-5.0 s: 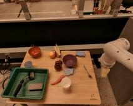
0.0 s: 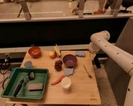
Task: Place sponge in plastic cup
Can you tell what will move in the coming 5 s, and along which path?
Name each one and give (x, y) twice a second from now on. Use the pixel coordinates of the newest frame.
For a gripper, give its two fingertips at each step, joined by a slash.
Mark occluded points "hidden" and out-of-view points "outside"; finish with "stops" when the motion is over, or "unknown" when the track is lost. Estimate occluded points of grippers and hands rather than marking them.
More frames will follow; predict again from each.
robot's right gripper: (91, 60)/(87, 48) (90, 60)/(86, 48) (89, 59)/(86, 48) (89, 60)/(85, 49) (88, 60)/(85, 49) (88, 61)/(84, 50) (87, 61)/(84, 51) (86, 62)/(84, 52) (86, 62)/(84, 52) (86, 62)/(83, 52) (84, 61)/(81, 51)

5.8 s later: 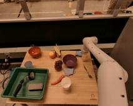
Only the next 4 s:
robot's right gripper: (82, 60)/(80, 50) (83, 60)/(81, 50) (84, 60)/(82, 51) (84, 61)/(82, 51) (83, 60)/(82, 53) (83, 57)/(83, 56) (83, 56)/(83, 55) (83, 55)/(83, 54) (83, 54)/(82, 53)

